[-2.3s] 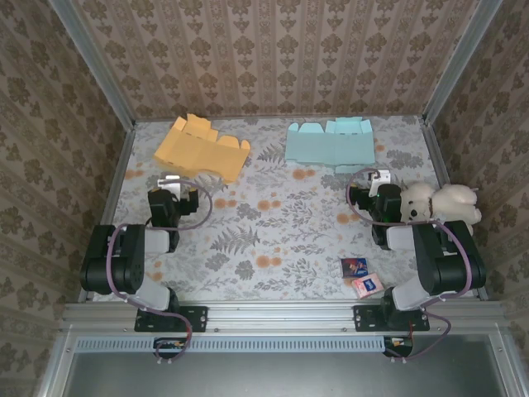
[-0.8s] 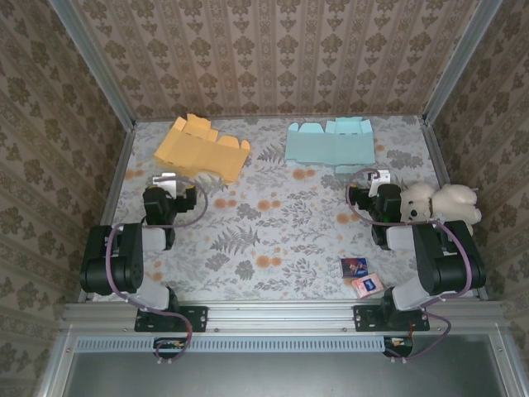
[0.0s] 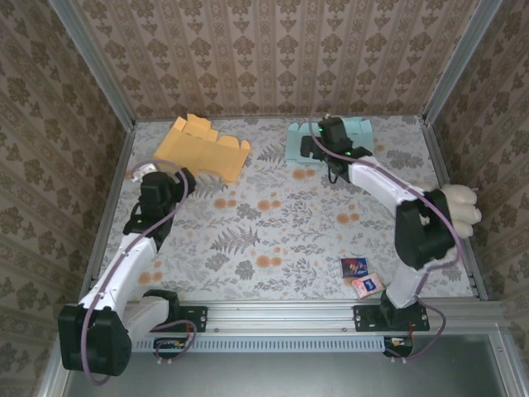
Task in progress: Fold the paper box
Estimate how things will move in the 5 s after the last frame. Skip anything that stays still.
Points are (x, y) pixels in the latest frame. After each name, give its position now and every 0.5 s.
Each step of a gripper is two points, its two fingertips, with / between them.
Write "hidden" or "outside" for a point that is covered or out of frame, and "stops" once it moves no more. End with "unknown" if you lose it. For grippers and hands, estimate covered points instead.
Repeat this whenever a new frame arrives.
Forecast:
light blue paper box: (330, 145) (330, 145) (331, 143) (326, 163) (323, 181) (324, 187) (325, 187) (322, 203) stops
robot's left gripper: (157, 190)/(182, 174) (193, 180)/(219, 171) (204, 180)/(231, 174) (200, 181)/(229, 175) (211, 188)/(241, 184) (209, 187)/(240, 184) (209, 186)/(240, 183) (213, 187)/(243, 185) (226, 193)/(255, 192) (265, 179)/(292, 184) (282, 176)/(302, 183)
robot's right gripper: (309, 144)/(338, 147) (282, 149)/(308, 151) (278, 159)/(303, 162) (288, 182)/(312, 186) (310, 206)/(337, 210) (302, 171)/(330, 174) (308, 183)/(329, 185) (307, 209)/(327, 207) (302, 207)/(327, 204) (338, 216)/(366, 219) (346, 229)/(373, 230)

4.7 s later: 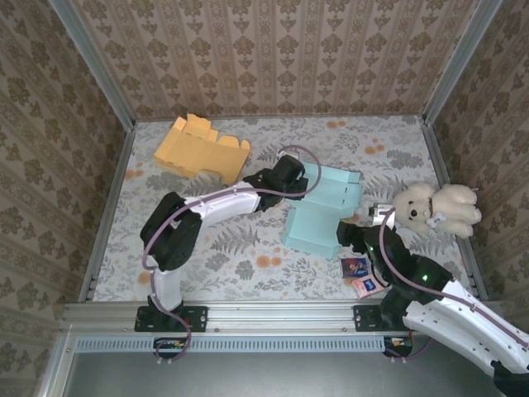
light blue paper box: (322, 207) (322, 207) (322, 207) (307, 204) (276, 196) (271, 202) (272, 203) (274, 207) (275, 209) (276, 209) (280, 204)
robot's left gripper: (275, 177)/(299, 183) (281, 176)/(297, 181) (287, 180)/(291, 182) (277, 180)/(277, 180) (235, 186)/(235, 186) (229, 189)/(229, 189) (228, 190)/(228, 190) (231, 193)/(231, 193) (232, 194)/(232, 194) (232, 194)/(232, 194) (222, 191)/(229, 193)
robot's right gripper: (344, 222)/(372, 223) (344, 230)/(371, 231) (342, 231)/(369, 232) (341, 231)/(367, 231) (316, 210)/(339, 204) (297, 178)/(303, 162) (293, 174)/(294, 162) (288, 172)/(288, 159) (291, 175)/(291, 162) (298, 178)/(297, 169) (300, 173)/(300, 172)

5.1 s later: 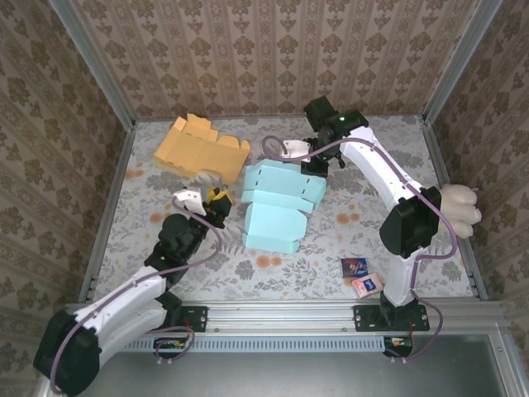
light blue paper box: (281, 203) (287, 208) (291, 216) (292, 220) (291, 218) (291, 212) (290, 209) stops
robot's left gripper: (218, 189)/(227, 191) (260, 200)/(265, 201) (261, 189)/(264, 189) (257, 182)/(259, 181) (273, 181)/(275, 181) (259, 186)/(260, 186) (256, 194)/(257, 194) (268, 192)/(269, 191) (252, 188)/(253, 187) (253, 195)/(254, 194) (266, 189)/(268, 189)
robot's right gripper: (303, 171)/(303, 171) (309, 175)/(309, 175) (312, 187)/(312, 187) (314, 187)/(314, 187) (311, 183)/(311, 183) stops

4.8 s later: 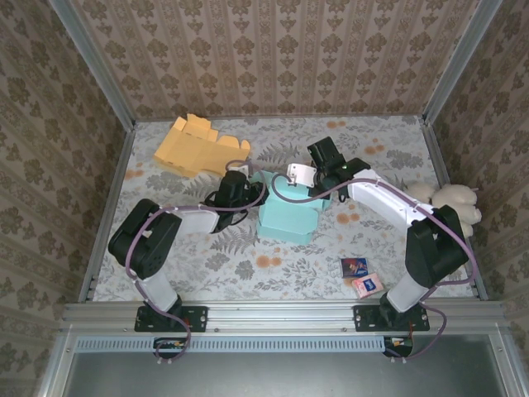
robot's left gripper: (264, 189)/(266, 189) (255, 199)/(258, 198) (232, 199)/(235, 199) (236, 202)/(242, 202) (236, 197)/(245, 199) (236, 198)/(246, 201) (238, 197)/(248, 200) (242, 196)/(252, 200) (245, 193)/(254, 197) (253, 195)/(259, 197) (258, 194)/(263, 196)
robot's right gripper: (311, 182)/(311, 182) (310, 179)/(310, 178) (298, 176)/(298, 176) (295, 171)/(295, 171) stops

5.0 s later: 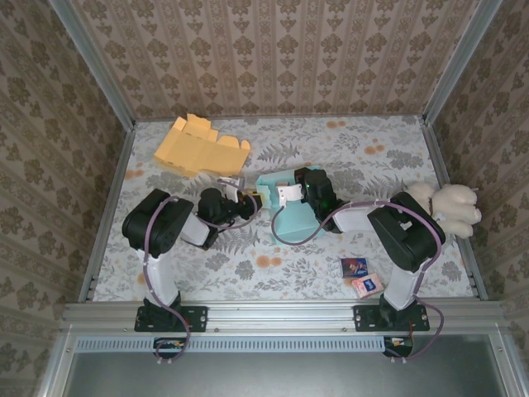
light blue paper box: (292, 203) (292, 203) (293, 203) (295, 202) (295, 201) (290, 201) (289, 201) (287, 202) (284, 203) stops
robot's left gripper: (258, 194)/(263, 196) (262, 193)/(268, 195) (263, 191)/(269, 193) (265, 187)/(271, 188) (265, 186)/(268, 186) (262, 184)/(265, 184) (258, 184)/(259, 184) (256, 184)/(262, 184) (253, 184)/(263, 186) (253, 183)/(253, 183) (255, 184)/(255, 184)
robot's right gripper: (297, 172)/(297, 172) (296, 172)/(296, 172) (298, 172)/(298, 172) (300, 172)/(300, 172) (301, 173)/(301, 173) (297, 175)/(297, 174) (295, 176)/(295, 176) (295, 176)/(295, 176) (290, 178)/(291, 177) (286, 183)/(287, 179) (283, 192)/(286, 183)

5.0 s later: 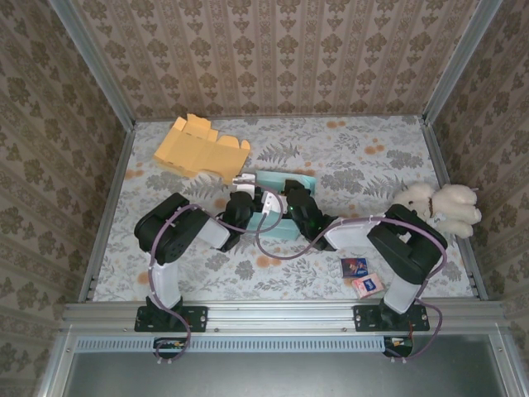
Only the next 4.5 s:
light blue paper box: (281, 204) (276, 205) (272, 206) (272, 206) (272, 206) (270, 207) (272, 209) stops
robot's left gripper: (255, 184)/(255, 184) (251, 186)/(251, 186) (246, 188)/(247, 188) stops
robot's right gripper: (283, 192)/(286, 183) (292, 195)/(297, 185) (293, 178)/(309, 171) (277, 179)/(294, 176) (280, 179)/(296, 179) (273, 181)/(289, 183) (282, 189)/(297, 190) (288, 197)/(304, 197) (299, 194)/(315, 195) (284, 205)/(300, 206)

